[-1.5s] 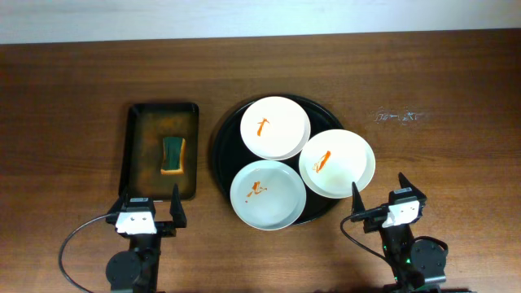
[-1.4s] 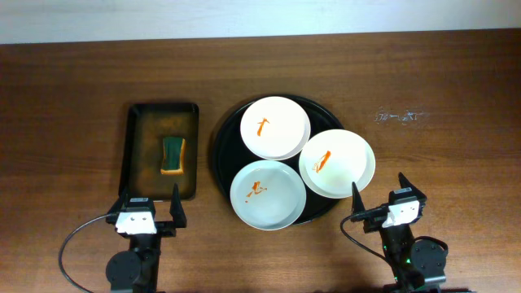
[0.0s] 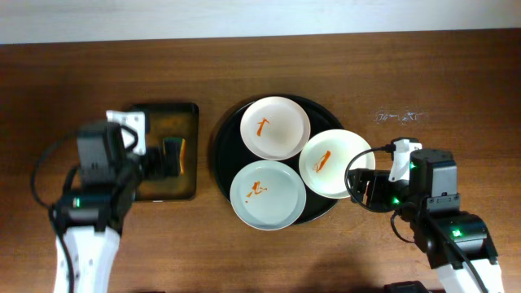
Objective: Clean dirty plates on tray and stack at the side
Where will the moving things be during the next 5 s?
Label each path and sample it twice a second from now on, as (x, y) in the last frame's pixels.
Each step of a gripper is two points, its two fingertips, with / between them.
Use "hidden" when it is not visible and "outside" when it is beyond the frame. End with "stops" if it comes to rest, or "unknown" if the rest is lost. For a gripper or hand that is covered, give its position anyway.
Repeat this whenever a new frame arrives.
green and yellow sponge: (173, 155) (173, 155) (173, 155) (176, 152) (199, 128) (263, 129) (317, 169) (322, 163) (319, 154) (318, 156) (310, 157)
cream plate: (337, 164) (337, 164) (337, 164) (337, 164) (337, 164) (326, 166) (324, 167) (325, 165) (325, 168) (323, 176) (323, 174)
pale blue plate: (268, 195) (268, 195) (268, 195) (268, 195) (268, 195) (260, 197) (259, 198) (258, 199) (254, 198) (249, 196) (249, 196)
pinkish white plate: (275, 128) (275, 128) (275, 128) (275, 128) (275, 128) (266, 130) stops
robot's left gripper: (133, 150)/(177, 148) (167, 156)/(186, 154) (165, 158)/(180, 156) (173, 159)/(174, 159) (193, 130)/(193, 130) (257, 131)/(257, 131) (325, 172)/(325, 172) (316, 155)/(316, 155) (308, 148)/(308, 148) (324, 166)/(324, 166) (307, 144)/(307, 144)
robot's right gripper: (350, 174)/(389, 175) (347, 176)/(386, 178) (348, 176)/(386, 178) (348, 176)/(386, 178) (376, 157)/(402, 165) (358, 172)/(360, 173) (355, 175)/(355, 175) (354, 178)/(354, 178) (354, 188)/(354, 188) stops

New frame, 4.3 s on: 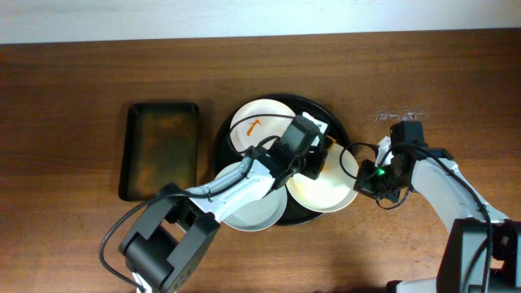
green and yellow sponge: (322, 155) (313, 156) (301, 146) (325, 156) (296, 133) (300, 150) (293, 158) (242, 138) (216, 135) stops
cream plate: (322, 177) (323, 175) (322, 177) (322, 177) (322, 178) (321, 178) (323, 175) (329, 164) (330, 148) (369, 136) (415, 144)
robot's left gripper: (320, 154)/(320, 154) (308, 153)/(308, 153) (295, 130)/(295, 130) (322, 152)/(322, 152) (292, 136)/(292, 136) (335, 181)/(335, 181) (293, 164)/(293, 164) (224, 137)/(224, 137) (211, 137)/(211, 137) stops
robot's right gripper: (356, 189)/(356, 189) (355, 189)/(355, 189) (356, 190)/(356, 190) (356, 190)/(356, 190) (356, 190)/(356, 190) (356, 190)/(356, 190) (355, 188)/(355, 188) (374, 162)/(374, 162) (355, 142)/(355, 142) (394, 140)/(395, 140) (453, 157)/(460, 164)

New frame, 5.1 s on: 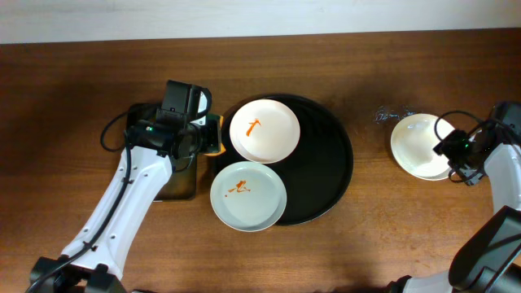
green and yellow sponge: (216, 135) (186, 142) (186, 142) (193, 142) (229, 142) (255, 138) (319, 162) (321, 167) (306, 167) (314, 167) (300, 165)
pale blue plate: (248, 196) (248, 196) (257, 195) (296, 189) (320, 177) (325, 174) (323, 175) stops
pinkish white plate: (265, 131) (265, 131) (269, 130) (283, 127) (272, 129) (267, 130) stops
robot's left gripper: (211, 137)/(211, 137) (182, 143)/(182, 143) (182, 143)/(182, 143) (189, 141)/(189, 141) (238, 142)/(238, 142) (239, 139)/(239, 139) (323, 161)/(323, 161) (319, 169)/(319, 169) (296, 172)/(296, 172) (304, 157)/(304, 157) (294, 161)/(294, 161)
robot's right gripper: (438, 150)/(456, 168) (283, 195)/(309, 197) (271, 208)/(281, 210) (349, 181)/(349, 181) (354, 184)/(364, 187) (356, 189)/(356, 189) stops

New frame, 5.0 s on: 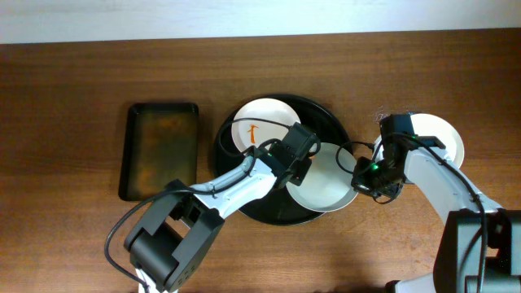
green and yellow sponge: (300, 165) (269, 142) (219, 134) (219, 134) (219, 134) (219, 134) (219, 134) (272, 149) (312, 175) (298, 170) (296, 168)
pale blue plate: (322, 177) (324, 178) (324, 160) (400, 136) (428, 138) (428, 146) stops
pinkish white plate: (267, 130) (267, 130) (267, 130) (267, 130) (267, 130) (267, 130) (270, 142) (302, 165) (313, 172) (305, 169) (305, 169)
robot's left gripper: (294, 161)/(294, 161) (262, 136)/(262, 136) (216, 134)/(216, 134) (216, 134)/(216, 134) (216, 135)/(216, 135) (216, 136)/(216, 136) (216, 136)/(216, 136) (259, 138)/(259, 138) (311, 176)/(311, 176) (296, 170)/(296, 170) (294, 168)/(294, 168)
robot's right gripper: (357, 190)/(357, 190) (359, 189)/(359, 189) (358, 152)/(358, 152) (404, 139)/(405, 139) (467, 152)/(477, 164) (319, 130)/(340, 131) (298, 137)/(298, 137) (344, 165)/(344, 165) (347, 168)/(347, 168) (348, 168)/(348, 168) (335, 166)/(335, 166)

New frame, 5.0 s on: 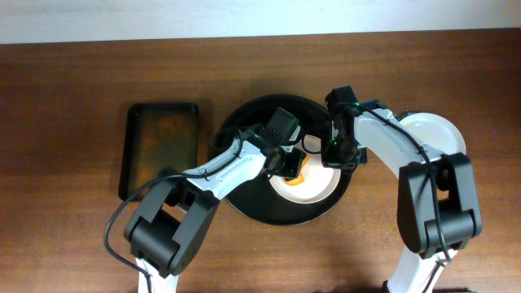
green and yellow sponge: (296, 168) (281, 156) (281, 137) (279, 130) (275, 132) (276, 135) (285, 142) (289, 157) (248, 138) (207, 119) (187, 124)
robot's left gripper: (294, 168)/(294, 168) (278, 157)/(278, 157) (283, 129)/(283, 129) (296, 148)/(296, 148) (281, 141)/(281, 141) (241, 127)/(241, 127) (242, 131)/(242, 131) (293, 158)/(293, 158) (281, 142)/(281, 142) (216, 121)/(216, 121) (169, 141)/(169, 141)

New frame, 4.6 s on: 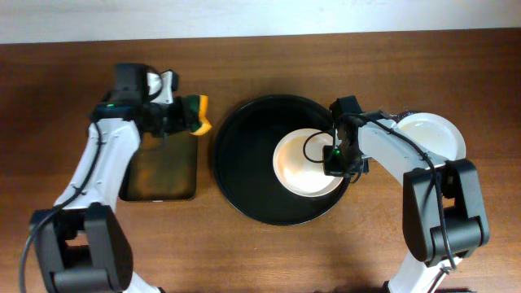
green and yellow sponge: (199, 115) (184, 126) (168, 137) (171, 152) (174, 151) (164, 151) (169, 164) stops
robot's left gripper: (197, 117)/(197, 117) (166, 152)/(166, 152) (164, 138)/(164, 138) (169, 155)/(169, 155) (174, 154)/(174, 154) (155, 142)/(155, 142) (168, 167)/(168, 167) (143, 155)/(181, 147) (146, 159)/(184, 150) stops
robot's right gripper: (335, 174)/(335, 174) (335, 175)/(335, 175) (336, 175)/(336, 175) (336, 176)/(336, 176) (336, 176)/(336, 176) (336, 176)/(336, 176) (336, 176)/(336, 176) (335, 179)/(336, 179) (345, 158)/(352, 159) (343, 165)/(350, 166) (340, 173)/(340, 173)

